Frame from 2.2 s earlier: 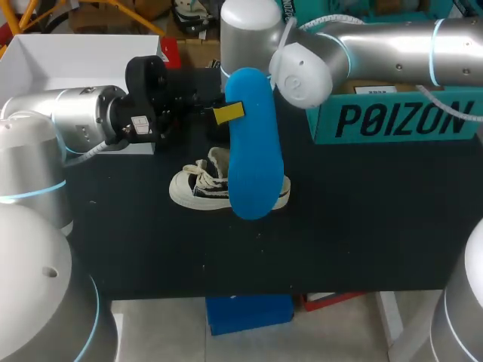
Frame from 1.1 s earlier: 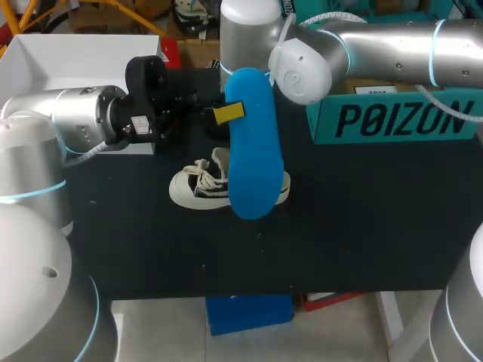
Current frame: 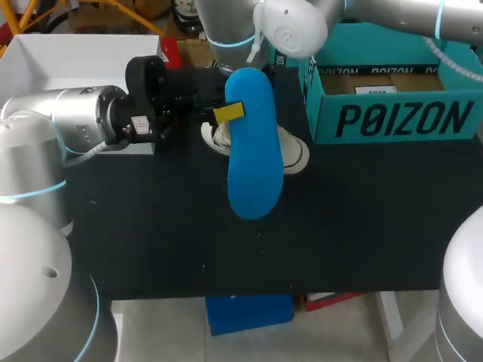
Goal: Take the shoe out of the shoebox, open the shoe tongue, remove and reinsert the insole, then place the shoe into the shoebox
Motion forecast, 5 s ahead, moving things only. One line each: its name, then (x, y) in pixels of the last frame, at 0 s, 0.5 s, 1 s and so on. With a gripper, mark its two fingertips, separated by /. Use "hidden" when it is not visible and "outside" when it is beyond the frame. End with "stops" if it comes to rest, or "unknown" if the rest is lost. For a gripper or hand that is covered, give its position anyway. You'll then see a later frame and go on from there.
black and white sneaker: (255, 144) (254, 143) (254, 144) (252, 151) (247, 160) (245, 168) (247, 174) stops
robot's right gripper: (264, 127)/(264, 127) (264, 126)/(265, 125) (262, 134)/(262, 134) (261, 150)/(262, 150) (253, 159)/(254, 159) (257, 171)/(257, 171) (257, 175)/(264, 176) (243, 165)/(277, 166) (250, 160)/(288, 161) (268, 150)/(305, 156) (276, 140)/(309, 153)

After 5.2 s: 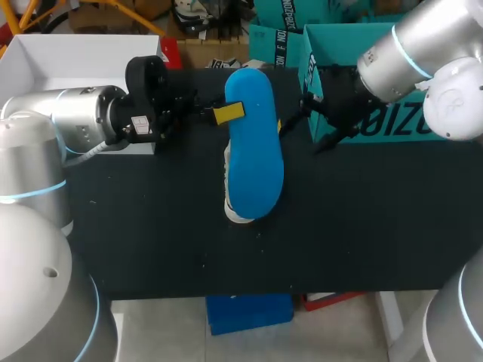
blue and white insole: (254, 145) (254, 145) (254, 145) (254, 145) (254, 145) (254, 145) (249, 150) (243, 156) (238, 161) (234, 141) (233, 140)
robot's left gripper: (246, 101)/(245, 103) (246, 101)/(245, 103) (246, 101)/(245, 103) (246, 101)/(245, 103) (246, 101)/(245, 103) (246, 101)/(245, 103) (249, 101)/(248, 104) (249, 137)/(248, 140) (238, 160)/(238, 164) stops
robot's right gripper: (278, 136)/(309, 149) (278, 137)/(309, 151) (282, 126)/(304, 146) (283, 125)/(295, 150) (284, 126)/(288, 154) (282, 129)/(283, 156) stops

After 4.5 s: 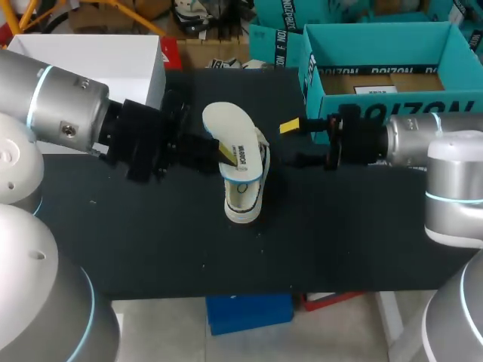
blue and white insole: (234, 141) (233, 140) (242, 179) (232, 195) (227, 194) (227, 182) (229, 171) (232, 162) stops
robot's left gripper: (239, 160)/(237, 163) (239, 161)/(238, 164) (246, 208)/(245, 210) (238, 232)/(237, 234) (233, 231)/(232, 232) (234, 216)/(233, 217) (239, 197)/(238, 198) (239, 193)/(238, 194) stops
robot's right gripper: (279, 131)/(280, 157) (280, 131)/(281, 157) (280, 131)/(281, 157) (280, 131)/(281, 157) (279, 131)/(280, 157) (280, 131)/(281, 157) (280, 131)/(281, 157) (279, 132)/(280, 158) (267, 138)/(268, 160) (248, 141)/(250, 162) (237, 140)/(240, 158)

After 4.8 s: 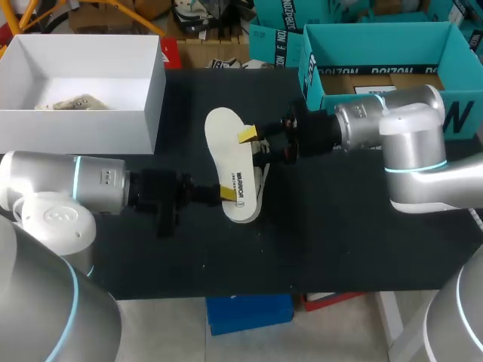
robot's left gripper: (238, 193)/(237, 194) (238, 193)/(237, 194) (238, 194)/(237, 195) (238, 193)/(236, 195) (235, 186)/(221, 203) (234, 167)/(208, 187) (240, 154)/(205, 173) (264, 141)/(223, 155) (274, 143)/(229, 151) (272, 145)/(227, 154) (271, 147)/(225, 154)
robot's right gripper: (238, 141)/(242, 161) (237, 143)/(239, 152) (237, 149)/(237, 150) stops

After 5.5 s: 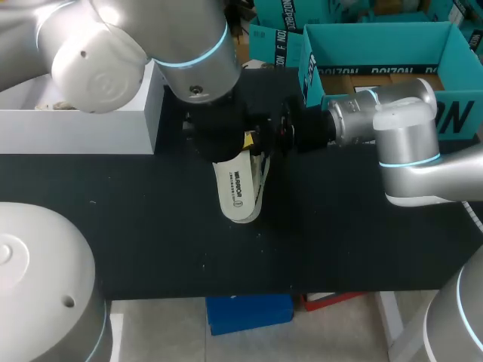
robot's left gripper: (270, 151)/(224, 156) (263, 134)/(218, 139) (251, 111)/(209, 117) (235, 94)/(194, 102) (228, 84)/(187, 92) (242, 96)/(201, 103) (261, 123)/(218, 130) (271, 153)/(227, 161) (276, 176)/(230, 184) (268, 158)/(224, 173) (241, 158)/(200, 175)

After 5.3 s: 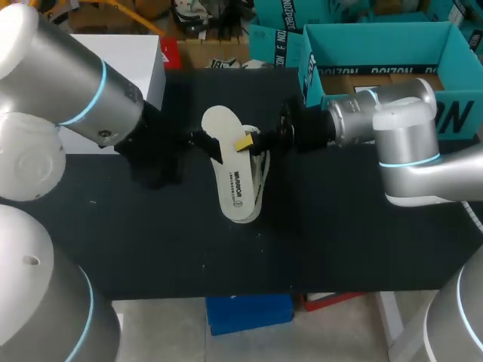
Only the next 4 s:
robot's left gripper: (225, 158)/(188, 177) (208, 152)/(181, 176) (198, 149)/(189, 175) (191, 151)/(197, 177) (194, 153)/(200, 180) (203, 150)/(208, 175) (206, 143)/(209, 168) (206, 136)/(209, 161) (214, 135)/(216, 152)

